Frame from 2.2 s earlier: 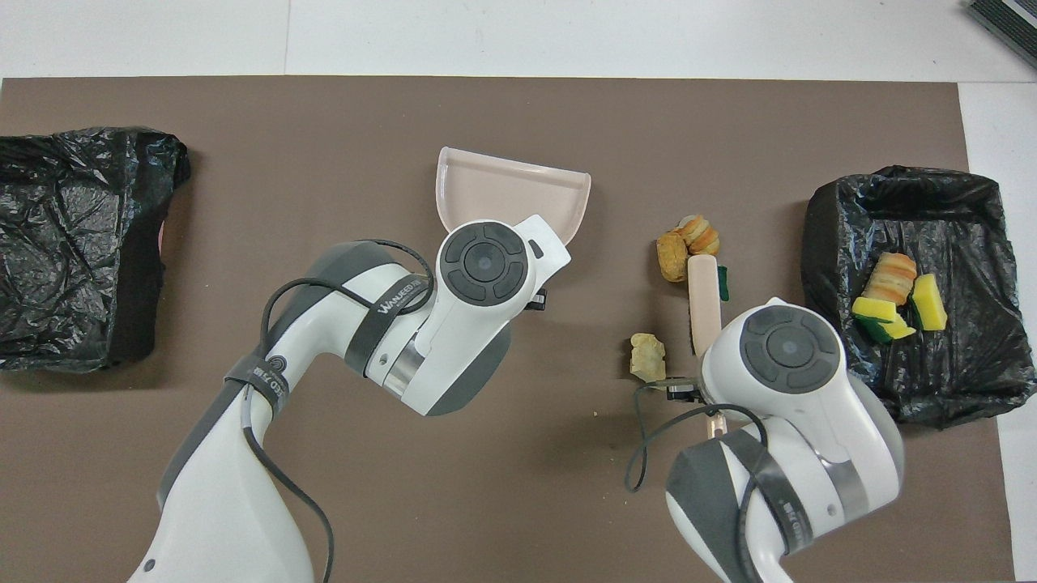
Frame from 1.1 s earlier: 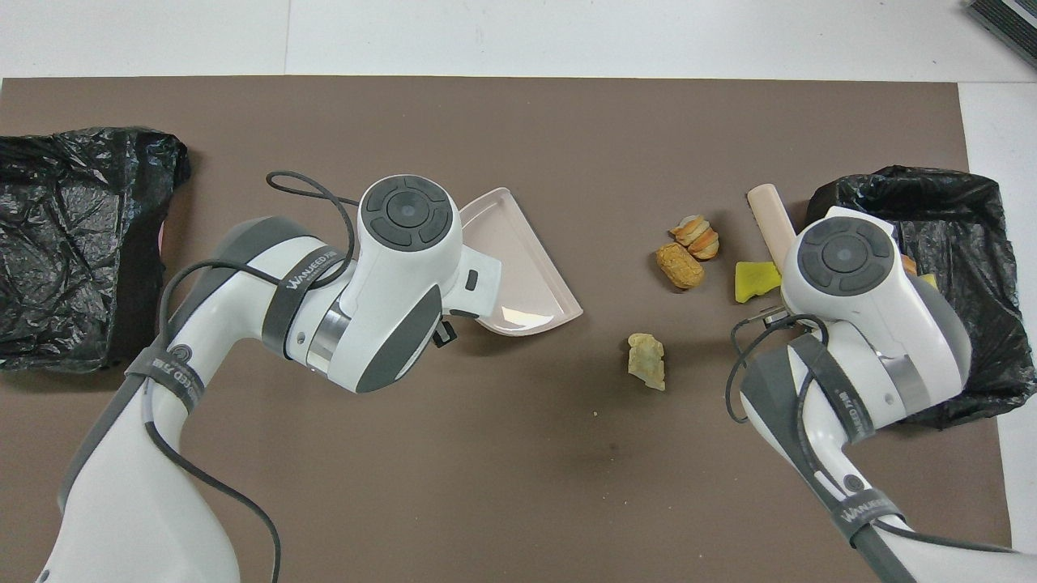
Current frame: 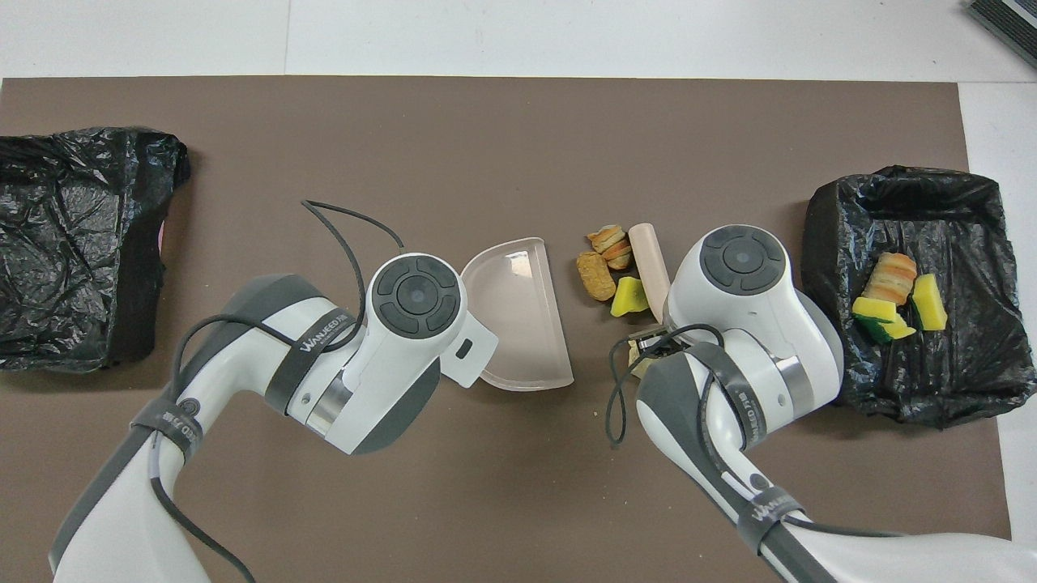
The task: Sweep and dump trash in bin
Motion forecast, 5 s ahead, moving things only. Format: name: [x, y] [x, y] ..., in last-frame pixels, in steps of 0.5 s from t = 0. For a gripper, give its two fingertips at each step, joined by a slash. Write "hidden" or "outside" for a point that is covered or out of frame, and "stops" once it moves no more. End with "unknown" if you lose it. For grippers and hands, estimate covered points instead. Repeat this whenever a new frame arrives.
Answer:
beige dustpan: [499, 319] [497, 321] [489, 324] [488, 324] [483, 324] [479, 325] [475, 331] [475, 339] stops
beige hand brush: [668, 319] [701, 293] [675, 297] [582, 332] [575, 338] [647, 350] [682, 395] [661, 426] [563, 412] [528, 404] [578, 396]
brown nugget: [595, 275] [556, 287] [553, 290] [531, 313] [512, 318] [510, 321] [508, 328] [509, 337] [502, 338] [460, 334] [460, 334]
striped croissant piece: [611, 246] [601, 246] [597, 248] [547, 269] [527, 271] [524, 274] [524, 281] [527, 290] [525, 291] [506, 291] [507, 293]
yellow-green sponge piece: [630, 296] [625, 291] [620, 295] [553, 339] [530, 356] [527, 360] [523, 368] [523, 378] [518, 380] [486, 378] [489, 381]
pale yellow food scrap: [646, 360] [646, 360] [646, 360] hidden hidden hidden [646, 360] [637, 358] [544, 343] [496, 339] [501, 340]
robot's left gripper: [417, 343]/[414, 323] [415, 345]/[411, 326] [408, 348]/[405, 328] [408, 348]/[404, 329] [404, 347]/[400, 328] [402, 349]/[398, 329] [395, 347]/[393, 328] [397, 355]/[396, 335] stops
robot's right gripper: [683, 345]/[667, 349] [722, 321]/[704, 324] [690, 320]/[674, 324] [603, 357]/[587, 362] [578, 376]/[561, 379] [663, 381]/[645, 381] [712, 440]/[694, 439] [676, 463]/[658, 460] [575, 445]/[558, 444] [530, 441]/[513, 440] [598, 436]/[580, 436]

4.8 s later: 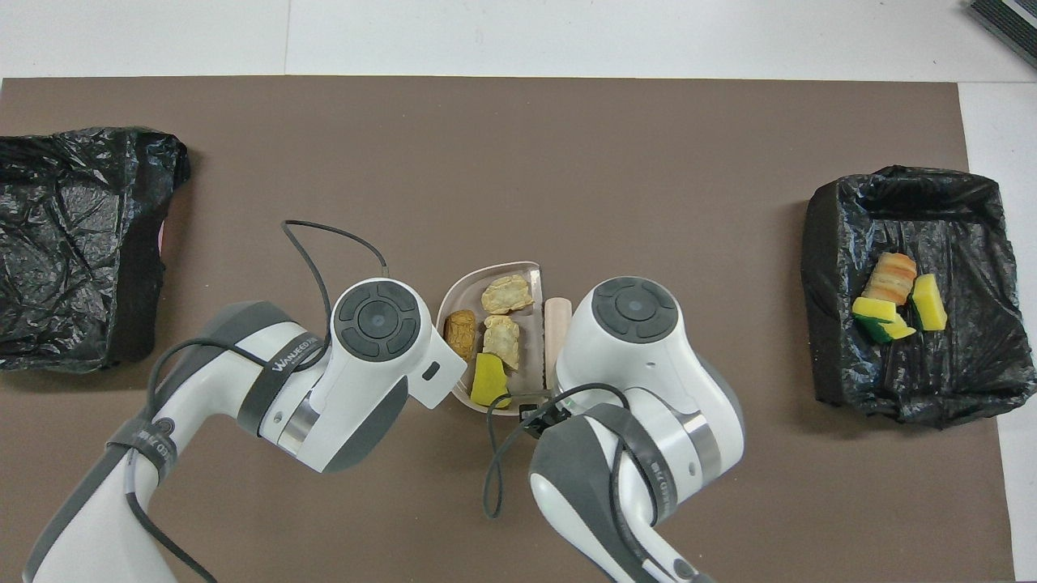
beige dustpan: [475, 340] [475, 340] [470, 338] [427, 304] [324, 262] [160, 234] [39, 222] [10, 224] [8, 230] hidden hidden
beige hand brush: [559, 400] [607, 390] [599, 396] [572, 414] [521, 453] [489, 478] stops
brown nugget: [460, 334] [460, 334] [455, 330] [410, 301] [307, 262] [141, 235] hidden hidden [15, 234] [32, 253] [32, 253]
striped croissant piece: [507, 293] [507, 293] [504, 291] [458, 257] [356, 215] [197, 186] [65, 173] [30, 178] [59, 213] [89, 241] [89, 241]
yellow-green sponge piece: [489, 381] [488, 381] [483, 376] [444, 343] [344, 305] [182, 282] [46, 275] [6, 274] [2, 276] [2, 267] [4, 258]
pale yellow food scrap: [501, 340] [501, 340] [497, 337] [454, 303] [353, 262] [192, 236] [57, 225] [25, 229] [48, 204] [59, 168] [54, 168]
robot's left gripper: [397, 357]/[396, 337] [396, 356]/[394, 336] [394, 351]/[393, 331] [361, 330]/[358, 310] [247, 281]/[244, 260] [44, 252]/[41, 230] outside outside outside outside outside
robot's right gripper: [569, 438]/[551, 439] [622, 438]/[603, 440] [621, 443]/[602, 445] [611, 452]/[592, 455] [528, 503]/[510, 505] [506, 513]/[487, 515] [543, 485]/[476, 487] [613, 413]/[536, 418] [739, 315]/[657, 335] [896, 249]/[809, 270] [978, 248]/[887, 256]

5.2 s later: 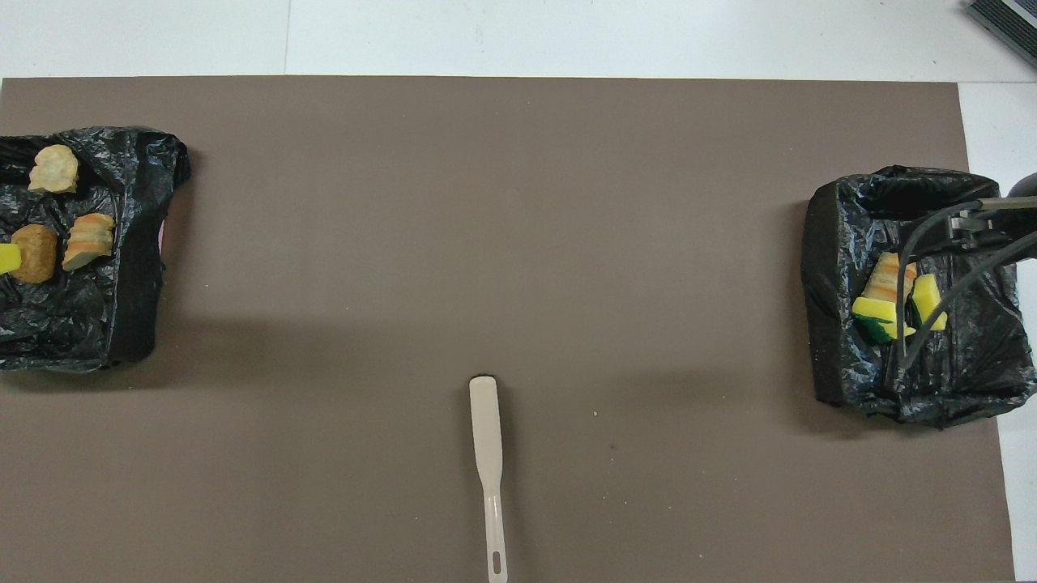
beige dustpan: hidden [24, 254] [139, 257] [293, 230] [383, 206] [438, 214] [471, 225] [481, 225] stops
robot's left gripper: outside outside [31, 298]/[23, 276] [250, 295]/[234, 281] [376, 288]/[356, 285] [443, 293]/[423, 293] [486, 299]/[467, 300] [502, 288]/[463, 291] [423, 262]/[358, 264] [244, 281]/[165, 267] [99, 295]/[9, 277]
robot's right gripper: [1000, 253]/[908, 252] [1033, 264]/[940, 258] [1030, 284]/[942, 273] [1025, 280]/[937, 270] [1007, 278]/[919, 271] stops

